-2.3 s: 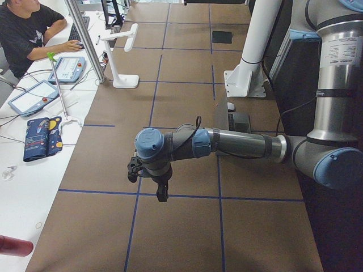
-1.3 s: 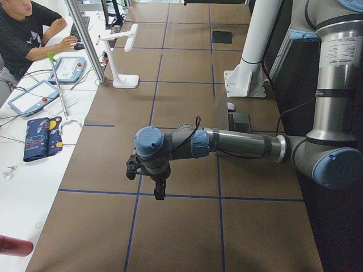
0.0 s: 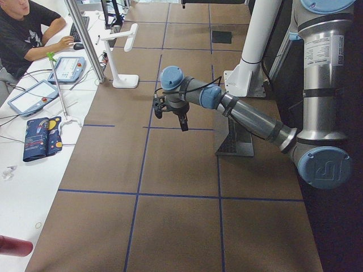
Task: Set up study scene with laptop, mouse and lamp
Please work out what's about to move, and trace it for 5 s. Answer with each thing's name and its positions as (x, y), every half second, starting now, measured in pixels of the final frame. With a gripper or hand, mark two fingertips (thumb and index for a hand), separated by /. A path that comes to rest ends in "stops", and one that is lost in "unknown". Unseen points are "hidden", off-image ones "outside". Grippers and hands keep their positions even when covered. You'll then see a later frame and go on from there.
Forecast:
grey open laptop: (232, 131) (232, 131) (232, 131) (232, 131) (232, 131) (232, 131) (232, 131) (232, 131) (224, 131) (210, 130) (196, 130)
person's hand: (71, 41)/(74, 37) (70, 41)/(74, 37) (70, 40)/(73, 37) (59, 32)/(61, 28) (42, 20)/(44, 14) (26, 7)/(27, 1) (26, 7)/(26, 1) (27, 8)/(27, 1) stops
robot's left gripper: (185, 130)/(183, 113) (210, 109)/(201, 96) (218, 103)/(206, 93) (222, 104)/(208, 98) (225, 107)/(210, 103) (232, 110)/(216, 106) (233, 110)/(217, 107) (232, 112)/(218, 110) (227, 113)/(221, 112) (218, 105)/(217, 105) (190, 101)/(189, 100)

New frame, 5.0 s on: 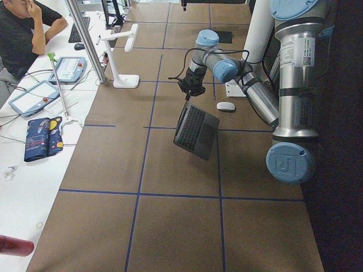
grey open laptop: (196, 130) (175, 109) (168, 98) (169, 91) stops
person's hand: (30, 8)/(28, 1) (30, 8)/(28, 1) (30, 8)/(28, 1) (30, 8)/(28, 1) (30, 8)/(29, 1) (30, 9)/(31, 1) (30, 9)/(32, 1) (30, 9)/(32, 1) (32, 9)/(35, 3) stops
robot's left gripper: (188, 100)/(187, 100) (160, 82)/(159, 81) (164, 67)/(163, 67) (162, 65)/(161, 64) (159, 66)/(158, 66) (163, 64)/(153, 59) (167, 60)/(154, 52) (166, 63)/(153, 54) (165, 63)/(152, 54) (164, 63)/(151, 54) (162, 62)/(149, 53)
robot's right gripper: (185, 11)/(183, 6) (185, 11)/(183, 6) (185, 11)/(183, 7) (185, 11)/(183, 6) (185, 11)/(183, 7) (185, 14)/(184, 10) (188, 27)/(187, 22) (201, 31)/(203, 26) (212, 33)/(213, 28) (216, 33)/(216, 29) (216, 32)/(216, 31)

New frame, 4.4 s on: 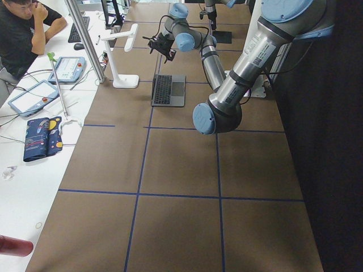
black mouse pad: (222, 37) (220, 37) (218, 37) (211, 40) (195, 47) (174, 55) (163, 58) (160, 57) stops
robot's right gripper: (215, 33)/(216, 28) (216, 32)/(216, 31) (215, 32)/(215, 31) (206, 32)/(206, 32) (188, 37)/(188, 37) (168, 42)/(168, 42) (157, 48)/(157, 48) (155, 45)/(155, 45) (151, 45)/(151, 45) (153, 50)/(153, 50) (154, 54)/(154, 54)

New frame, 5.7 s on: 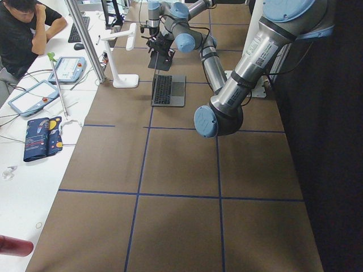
white computer mouse: hidden hidden hidden (226, 107) (226, 107) (226, 107) (226, 107) (226, 107) (224, 103) (219, 90) (204, 72)
robot's left gripper: (163, 62)/(150, 53) (163, 62)/(150, 53) (165, 65)/(152, 56) (192, 80)/(182, 70) (218, 95)/(213, 85) (226, 104)/(225, 94) (227, 108)/(227, 98) (226, 111)/(227, 101) (227, 110)/(227, 103) (221, 94)/(221, 87) (208, 73)/(209, 66)
robot's right gripper: (156, 52)/(156, 52) (153, 52)/(153, 50) (148, 48)/(150, 43) (150, 31)/(152, 28) (153, 23)/(156, 20) (157, 21)/(159, 19) (161, 22)/(164, 19) stops

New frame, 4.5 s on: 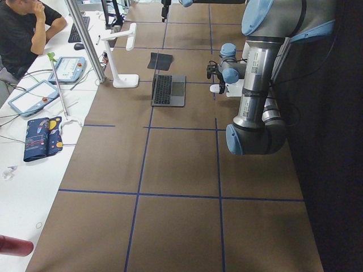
white computer mouse: (218, 89) (203, 71) (189, 58) (176, 55) (163, 52) (159, 53) (159, 57) stops
person's hand: (33, 8)/(36, 3) (34, 10)/(36, 4) (35, 10)/(36, 5) (35, 10)/(37, 5) (35, 10)/(37, 5) (31, 10)/(32, 4) (24, 9)/(24, 4) (20, 9)/(18, 4) stops
robot's left gripper: (220, 93)/(220, 86) (207, 73)/(208, 66) (188, 61)/(191, 55) (171, 55)/(173, 49) (161, 55)/(164, 49) (159, 57)/(162, 49) (160, 56)/(163, 47) (166, 52)/(168, 43) (178, 61)/(180, 51) (188, 75)/(190, 63) (191, 95)/(195, 83)
robot's right gripper: (164, 22)/(166, 19) (164, 22)/(166, 19) (165, 21)/(167, 18) (165, 21)/(167, 18) (166, 23)/(168, 20) (166, 23)/(168, 20) (166, 23)/(168, 20) (167, 23)/(168, 20) (167, 23)/(169, 20) (168, 21)/(170, 18) (171, 17)/(173, 13)

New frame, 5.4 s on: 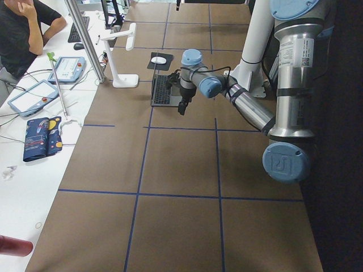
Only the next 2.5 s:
person's hand: (20, 10)/(18, 3) (32, 8)/(34, 2) (36, 8)/(40, 1) (34, 8)/(38, 1) (31, 9)/(33, 3) (28, 10)/(30, 4)
robot's left gripper: (182, 115)/(189, 103) (161, 159)/(171, 144) (158, 186)/(167, 168) (164, 196)/(170, 176) stops
robot's right gripper: (178, 11)/(178, 7) (184, 5)/(183, 1) (187, 2)/outside (191, 2)/outside (193, 3)/outside (194, 5)/(192, 1)

